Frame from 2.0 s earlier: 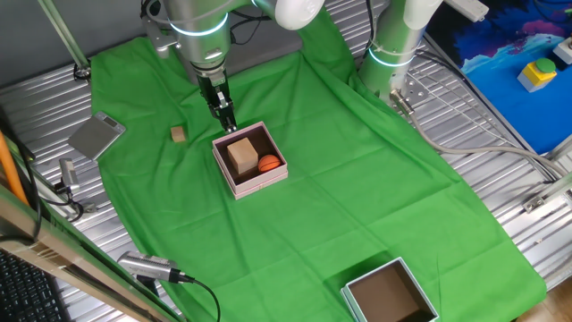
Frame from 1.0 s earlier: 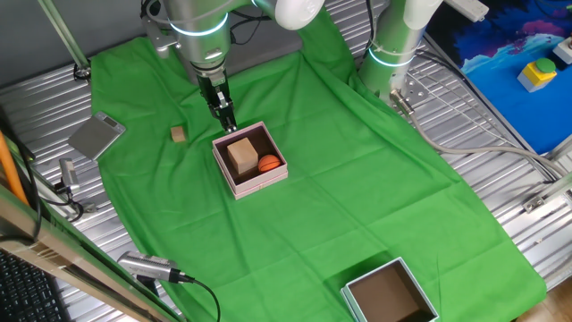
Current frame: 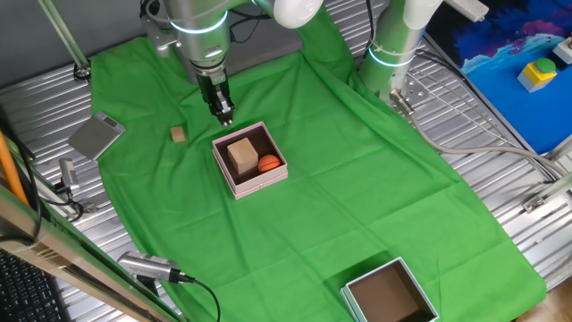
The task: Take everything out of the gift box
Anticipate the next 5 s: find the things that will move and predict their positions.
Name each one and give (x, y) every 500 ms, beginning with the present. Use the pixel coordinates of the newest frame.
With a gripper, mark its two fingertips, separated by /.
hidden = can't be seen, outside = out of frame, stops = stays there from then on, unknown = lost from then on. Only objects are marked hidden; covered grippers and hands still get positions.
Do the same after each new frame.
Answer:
gripper: (225, 125)/(217, 111) (221, 119)/(221, 118) (221, 118)/(221, 118) (221, 118)/(221, 118) (221, 118)/(221, 118) (221, 118)/(221, 118) (221, 118)/(221, 118) (221, 118)/(221, 118) (221, 119)/(221, 119) (217, 118)/(217, 118) (192, 115)/(192, 115)

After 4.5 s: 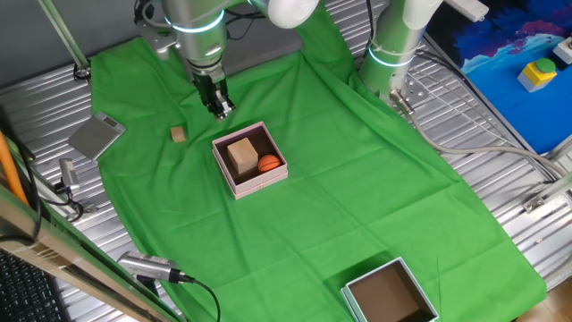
gripper: (217, 118)/(217, 118) (192, 115)/(192, 115) (178, 113)/(178, 113) (177, 119)/(177, 119) (170, 124)/(170, 124) (171, 124)/(171, 124) (178, 125)/(178, 125) (191, 128)/(191, 128) (210, 133)/(210, 133) (225, 143)/(225, 143) (228, 144)/(228, 144)

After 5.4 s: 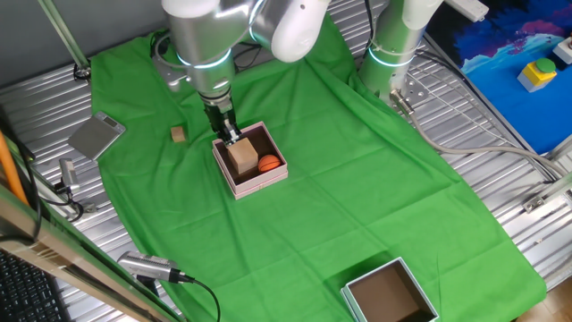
gripper: (228, 144)/(228, 144) (229, 143)/(229, 143) (229, 143)/(229, 143) (228, 144)/(228, 144) (230, 144)/(230, 144) (236, 152)/(233, 149) (244, 155)/(235, 144) (250, 158)/(234, 138) stops

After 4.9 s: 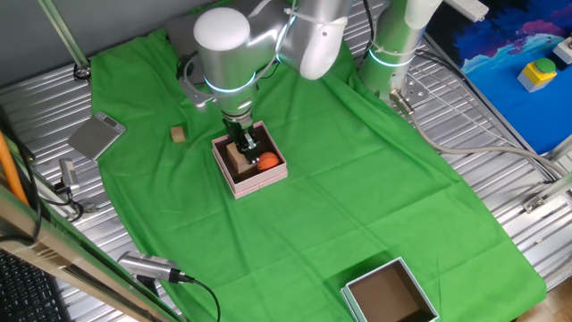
large wooden block: (241, 155) (241, 152) (240, 147) (232, 133) (219, 125) (210, 124) (207, 125) (207, 125) (204, 123) (195, 118) (189, 116)
gripper: (250, 161)/(237, 144) (250, 159)/(238, 144) (248, 151)/(236, 136) (240, 135)/(226, 121) (230, 121)/(215, 108) (217, 125)/(201, 114) (218, 124)/(202, 113) (216, 125)/(202, 113) (213, 125)/(201, 111) (204, 120)/(191, 107) (197, 117)/(185, 105)

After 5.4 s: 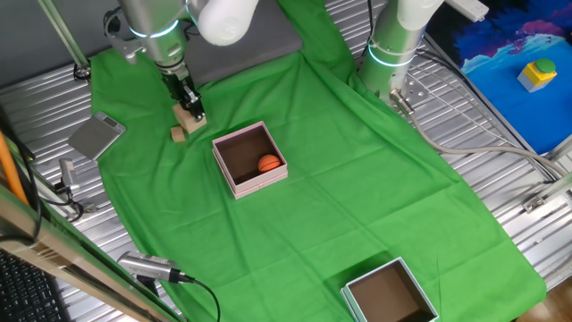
gripper: (198, 120)/(185, 107) (198, 122)/(186, 110) (199, 123)/(186, 111) (199, 124)/(186, 112) (199, 125)/(186, 113) (201, 123)/(183, 108) (204, 113)/(184, 98) (207, 120)/(187, 104) (214, 131)/(195, 115) (216, 137)/(202, 125) (212, 132)/(211, 132)

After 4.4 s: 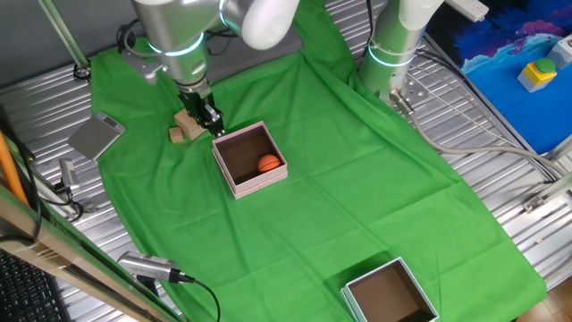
gripper: (216, 136)/(201, 122) (213, 134)/(209, 131) (211, 132)/(211, 132) (211, 133)/(211, 133) (211, 132)/(211, 132) (224, 135)/(224, 135) (244, 139)/(244, 139) (258, 151)/(255, 148) (264, 158)/(253, 150) (268, 161)/(257, 153) (270, 163)/(259, 155)

